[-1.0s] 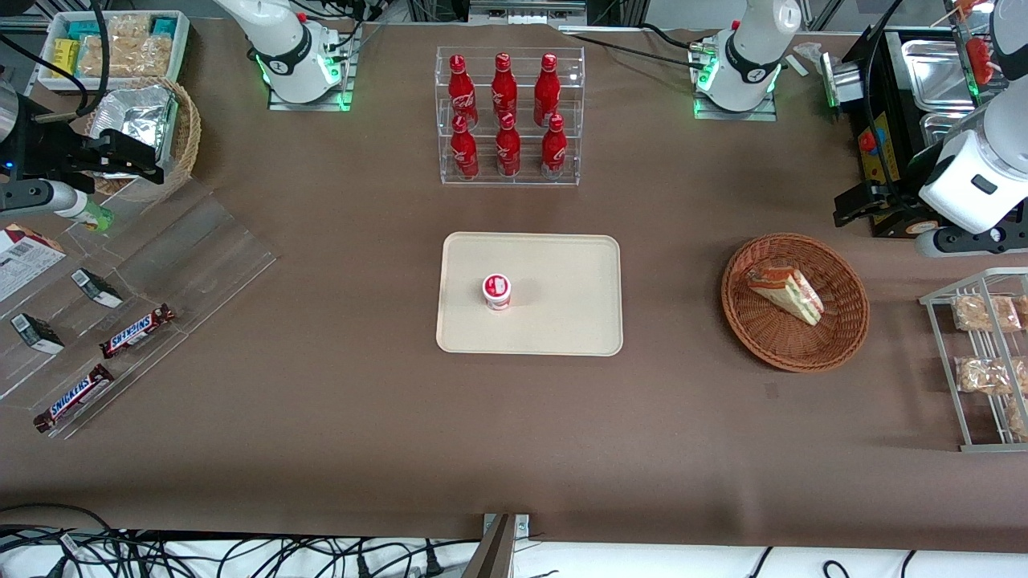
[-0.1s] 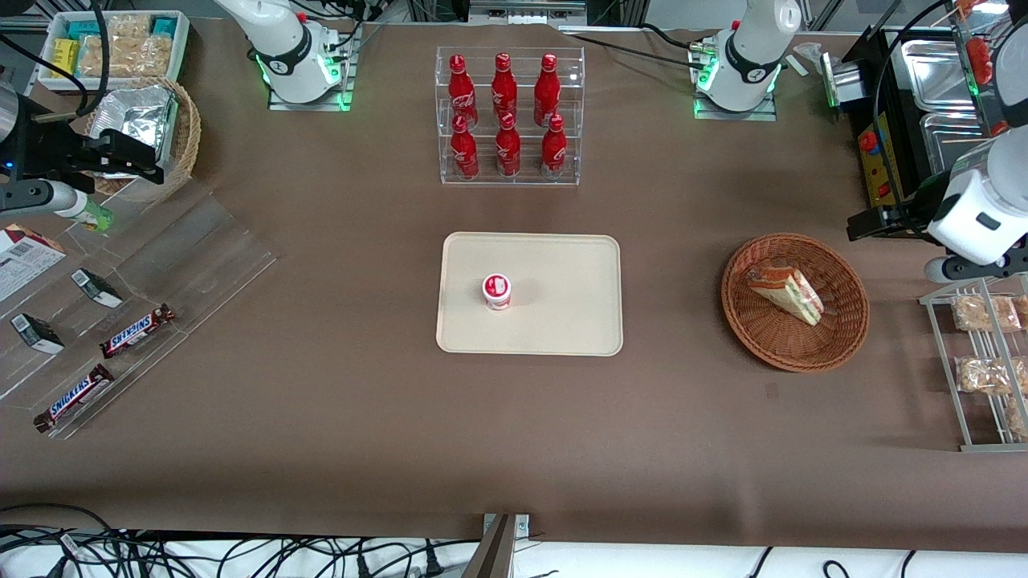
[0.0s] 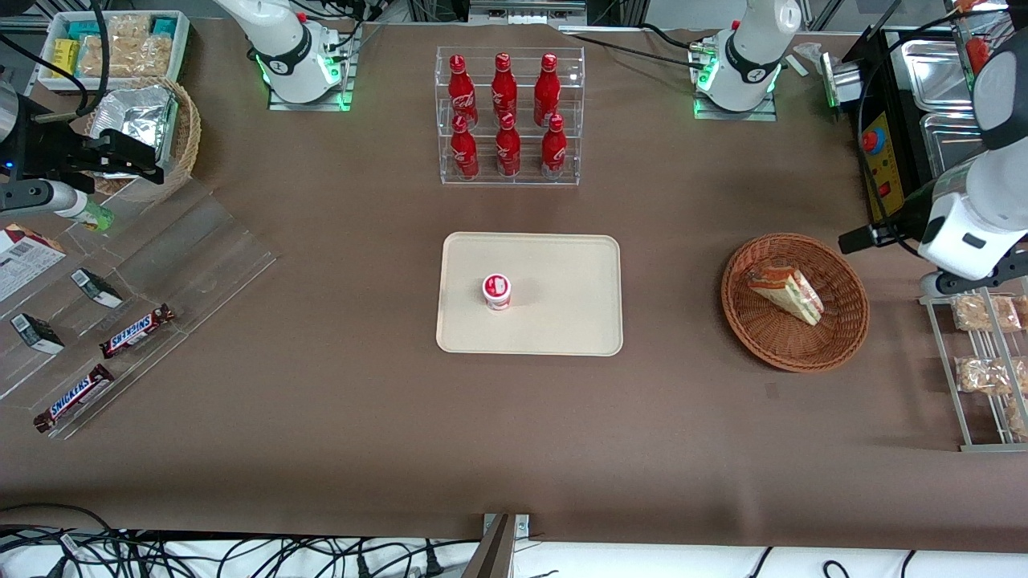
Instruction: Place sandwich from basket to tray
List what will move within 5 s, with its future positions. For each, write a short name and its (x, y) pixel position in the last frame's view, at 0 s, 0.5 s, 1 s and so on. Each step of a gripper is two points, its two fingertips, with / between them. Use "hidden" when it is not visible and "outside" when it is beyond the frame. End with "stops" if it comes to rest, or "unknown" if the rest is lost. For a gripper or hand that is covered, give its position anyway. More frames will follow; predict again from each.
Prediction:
wrapped triangular sandwich: (787, 294) (787, 294) (787, 294) (787, 294) (787, 294) (787, 295) (800, 300) (779, 298) (746, 294) (677, 288) (636, 290)
gripper: (844, 247)/(901, 231) (822, 283)/(862, 251) (797, 296)/(826, 262) (785, 302)/(811, 270) (776, 306)/(800, 276) (780, 300)/(790, 286) (795, 301)/(801, 293) (808, 297)/(813, 290) (732, 293)/(740, 287) (676, 282)/(684, 277) (644, 271)/(653, 269)

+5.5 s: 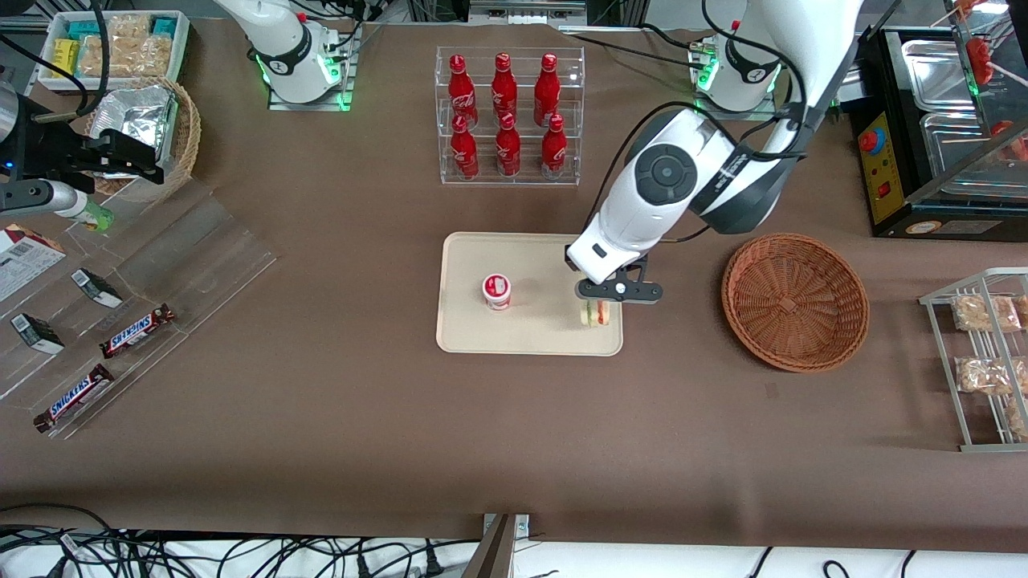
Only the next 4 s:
gripper: (588, 274)/(597, 274) (577, 277)/(586, 278) (573, 287)/(581, 287) (565, 286)/(588, 288) (571, 303)/(618, 298) (656, 296)/(707, 277) (705, 279)/(756, 253) (770, 272)/(825, 250) (843, 234)/(906, 227)

